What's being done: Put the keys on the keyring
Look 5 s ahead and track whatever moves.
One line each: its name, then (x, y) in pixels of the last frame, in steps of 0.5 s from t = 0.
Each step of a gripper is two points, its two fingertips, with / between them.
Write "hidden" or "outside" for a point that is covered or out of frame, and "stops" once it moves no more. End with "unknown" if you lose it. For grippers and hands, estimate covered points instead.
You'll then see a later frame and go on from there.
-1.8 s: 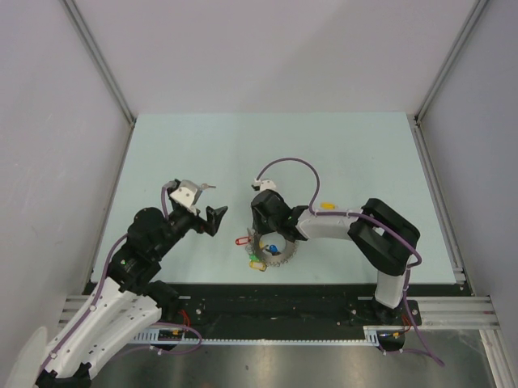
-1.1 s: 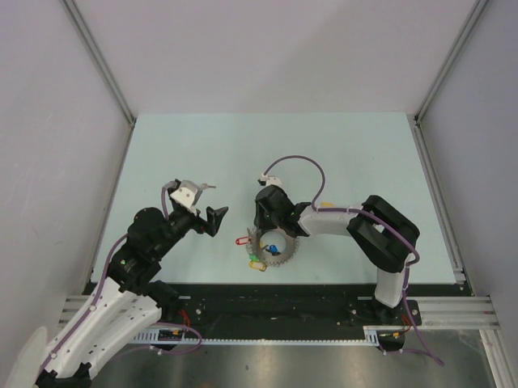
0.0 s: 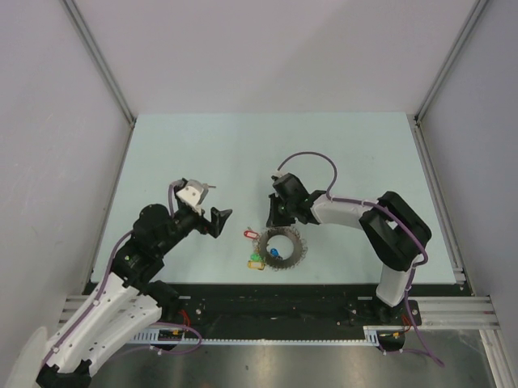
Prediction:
metal keyring disc with tagged keys: (280, 247) (280, 247) (280, 247) (280, 247) (280, 247) (280, 247) (280, 247) (280, 247) (280, 247) (282, 243) (281, 233)
robot's left gripper: (207, 193)/(231, 209) (212, 194)/(234, 212) (238, 202)/(252, 224) (261, 210)/(263, 229) (271, 218)/(270, 228) (273, 225)/(272, 230) (272, 227)/(272, 230) (271, 226)/(270, 229) (271, 228)/(271, 228) (271, 224)/(271, 224) (267, 219)/(267, 219)
robot's right gripper: (268, 225)/(268, 225) (262, 219)/(270, 216) (305, 206)/(325, 201) (338, 197)/(361, 196) (338, 198)/(361, 198) (337, 199)/(359, 199) (336, 200)/(358, 200) (334, 200)/(356, 200) (333, 200)/(355, 199) (331, 201)/(352, 199) (318, 205)/(335, 195)

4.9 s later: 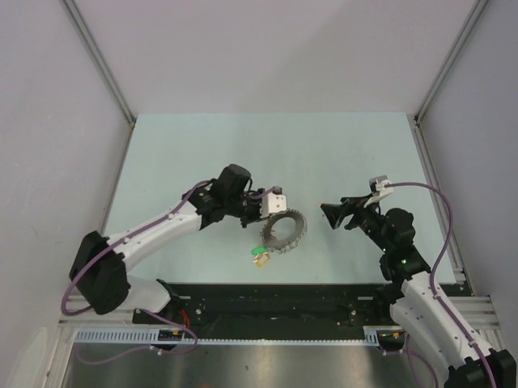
metal keyring disc with tagged keys: (283, 231) (276, 236) (271, 240) (273, 242) (273, 242) stops
robot's left gripper: (270, 217)/(270, 217) (265, 223)/(265, 223) (271, 227)/(271, 227) (272, 228)/(272, 228) (272, 229)/(272, 229) (264, 214)/(268, 238) (261, 205)/(269, 225) (260, 207)/(270, 227) (263, 208)/(273, 231) (258, 202)/(271, 224) (252, 191)/(267, 211)
robot's right gripper: (322, 204)/(341, 198) (299, 220)/(311, 206) (283, 230)/(288, 219) (278, 232)/(281, 222) (275, 227)/(275, 227) stops

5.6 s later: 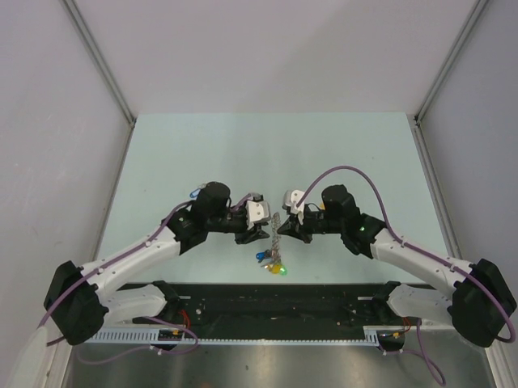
metal keyring disc with tagged keys: (276, 240) (274, 240) (274, 241) (274, 240) (274, 239) (271, 232) (268, 232) (267, 226) stops
robot's left gripper: (268, 225)/(269, 236) (272, 227)/(273, 234) (272, 228)/(273, 233) (274, 232)/(274, 233) (274, 232)/(274, 232) (271, 223)/(271, 223) (266, 220)/(266, 220) stops
robot's right gripper: (277, 231)/(277, 231) (276, 231)/(276, 231) (275, 232)/(275, 232) (275, 232)/(275, 232) (281, 228)/(285, 213) (298, 210)/(311, 194) (278, 223)/(286, 209) (272, 214)/(278, 207) (270, 214)/(275, 208) (268, 215)/(272, 210) (265, 213)/(268, 209)

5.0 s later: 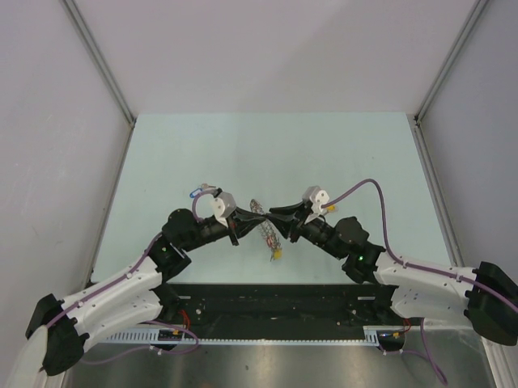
metal keyring disc with tagged keys: (265, 228) (264, 227) (265, 229) (265, 230) (267, 231) (269, 234) (271, 237) (273, 241) (271, 256) (268, 246) (264, 239)
robot's left gripper: (266, 217)/(266, 217) (265, 217)/(265, 217) (265, 219)/(265, 219) (266, 220)/(266, 220) (268, 218)/(269, 220) (269, 223)/(269, 223) (270, 224)/(270, 224) (272, 233)/(272, 233) (271, 247)/(271, 247) (267, 238)/(267, 238) (263, 231)/(263, 231)
robot's right gripper: (266, 214)/(269, 209) (263, 213)/(267, 209) (263, 215)/(264, 213) (264, 215)/(264, 215) (266, 215)/(266, 215) (267, 220)/(267, 220) (288, 203)/(294, 194) (308, 194)/(333, 182) (318, 196)/(342, 195) (325, 202)/(341, 203) (334, 204)/(343, 205)

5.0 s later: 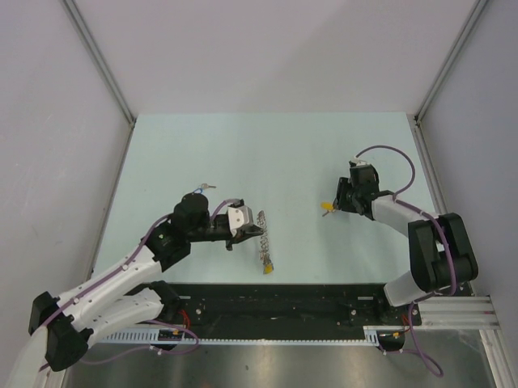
key with yellow tag: (327, 209) (327, 209) (327, 209) (329, 205) (317, 208) (300, 213) (291, 221) (284, 229) (276, 237) stops
robot's left gripper: (263, 231)/(263, 231) (261, 231)/(261, 231) (261, 231)/(261, 231) (261, 230)/(261, 230) (259, 227)/(259, 227) (260, 227)/(260, 227) (267, 216)/(267, 216) (272, 228)/(272, 228) (269, 231)/(269, 231) stops
robot's right gripper: (334, 204)/(343, 205) (336, 203)/(342, 205) (337, 207)/(340, 208) (337, 207)/(337, 207) (317, 194)/(317, 194) (301, 210)/(301, 210) (292, 220)/(292, 220) (285, 227)/(285, 227) (278, 231)/(278, 231) stops

